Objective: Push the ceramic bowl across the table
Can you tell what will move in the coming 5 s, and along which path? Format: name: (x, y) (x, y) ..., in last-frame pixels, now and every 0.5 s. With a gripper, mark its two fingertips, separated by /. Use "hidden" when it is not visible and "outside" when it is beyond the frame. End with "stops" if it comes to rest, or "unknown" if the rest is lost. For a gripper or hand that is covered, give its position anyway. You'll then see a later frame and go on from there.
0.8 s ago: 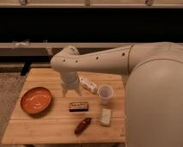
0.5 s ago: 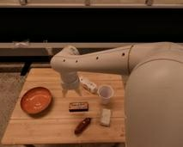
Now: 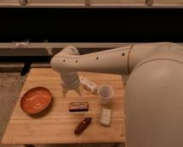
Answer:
robot's right gripper: (64, 98)/(81, 96) (64, 98)/(81, 96) (64, 98)/(81, 95) (64, 98)/(81, 95) (60, 96)/(78, 94) (44, 97)/(61, 93) (36, 100)/(53, 95) (36, 104)/(52, 97) (39, 104)/(54, 98) (46, 101)/(60, 96) (52, 99)/(66, 95)

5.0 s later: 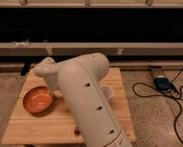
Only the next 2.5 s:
orange ceramic bowl: (38, 100) (45, 97) (52, 95) (57, 94) (60, 93) (61, 93)
robot's right gripper: (52, 99)/(66, 95) (58, 96)/(72, 94) (65, 96)/(79, 95) (70, 97)/(84, 97) (72, 96)/(87, 97) (70, 93)/(85, 94)

